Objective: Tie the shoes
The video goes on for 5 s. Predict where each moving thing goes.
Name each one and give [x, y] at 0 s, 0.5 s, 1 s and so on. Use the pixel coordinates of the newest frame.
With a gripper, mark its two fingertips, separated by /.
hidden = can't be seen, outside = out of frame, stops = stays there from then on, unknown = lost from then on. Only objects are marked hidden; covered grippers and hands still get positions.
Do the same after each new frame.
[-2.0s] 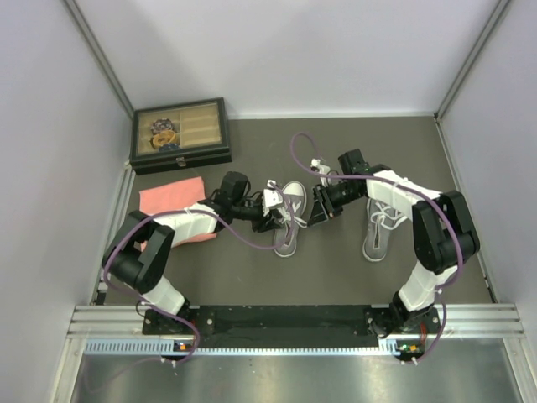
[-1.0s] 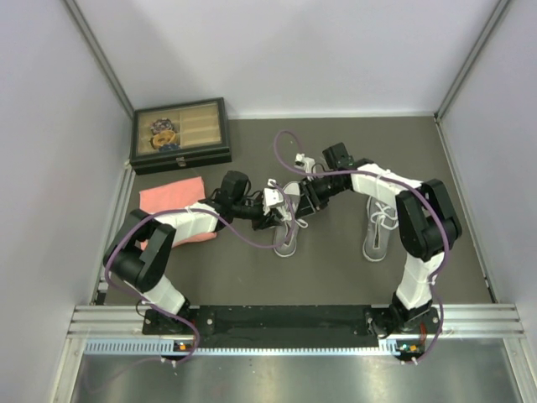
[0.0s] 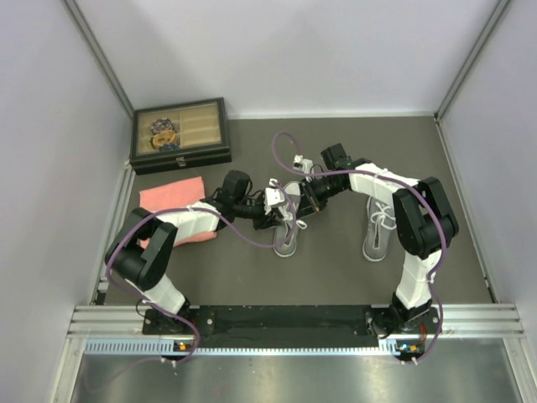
robot's left gripper: [283, 218]/[284, 223] [285, 218]/[285, 221] [282, 218]/[282, 219] [280, 220]/[280, 220] [274, 221]/[274, 221] [262, 227]/[262, 227] [262, 226]/[262, 226] [263, 226]/[263, 226] [263, 226]/[263, 226] [261, 220]/[263, 227] [272, 192]/[278, 198]

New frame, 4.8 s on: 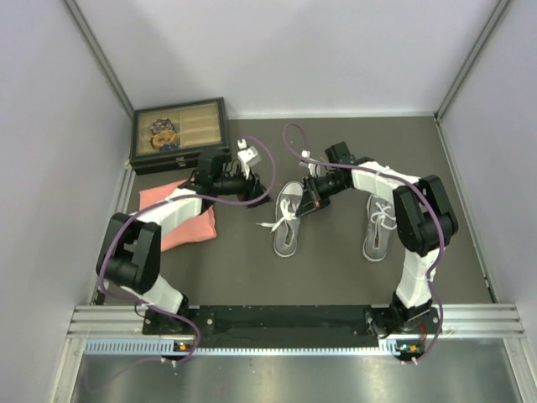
robot's left gripper: [267, 191]/[273, 199] [281, 202]/[289, 202] [287, 205]/[287, 205] [278, 206]/[278, 206] [274, 206]/[274, 206] [270, 206]/[277, 207] [255, 209]/[258, 214] [272, 218]/[273, 224] [277, 212]/[278, 218] stops
robot's right gripper: [297, 215]/[297, 215] [296, 214]/[296, 214] [298, 216]/[298, 216] [305, 218]/[305, 218] [309, 217]/[309, 217] [308, 219]/[308, 219] [306, 216]/[306, 216] [306, 215]/[306, 215] [301, 215]/[304, 214] [293, 213]/[296, 212] [295, 216]/[295, 216]

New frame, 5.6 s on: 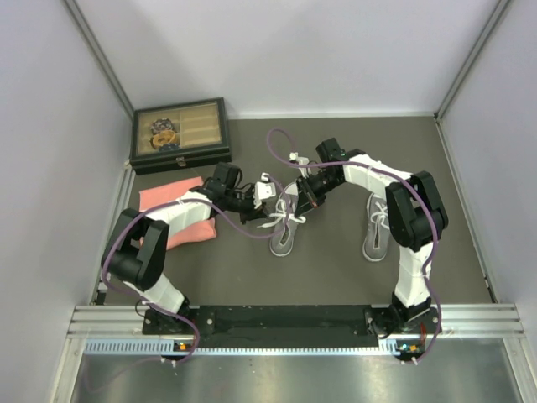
robot's left gripper: [269, 216]/[269, 216] [259, 216]/[260, 219] [277, 212]/[278, 220] [278, 217]/[278, 217] [267, 216]/[267, 221] [271, 205]/[274, 218] [283, 207]/[285, 215] [285, 211]/[285, 213] [284, 213]/[285, 214] [283, 215]/[283, 215] [279, 214]/[279, 214]

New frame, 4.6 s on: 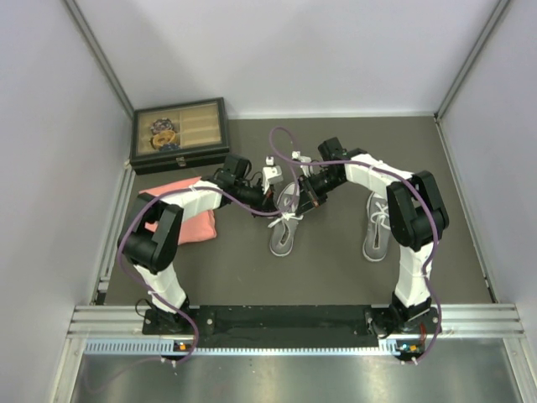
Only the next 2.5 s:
robot's left gripper: [281, 215]/[281, 215] [279, 214]/[279, 214] [274, 213]/[276, 220] [264, 233]/[264, 241] [275, 244]/[275, 253] [236, 178]/[251, 194]
robot's right gripper: [297, 215]/[297, 215] [299, 216]/[299, 216] [297, 216]/[302, 214] [307, 205]/[316, 204] [319, 201]/[329, 201] [331, 182]/[349, 172]

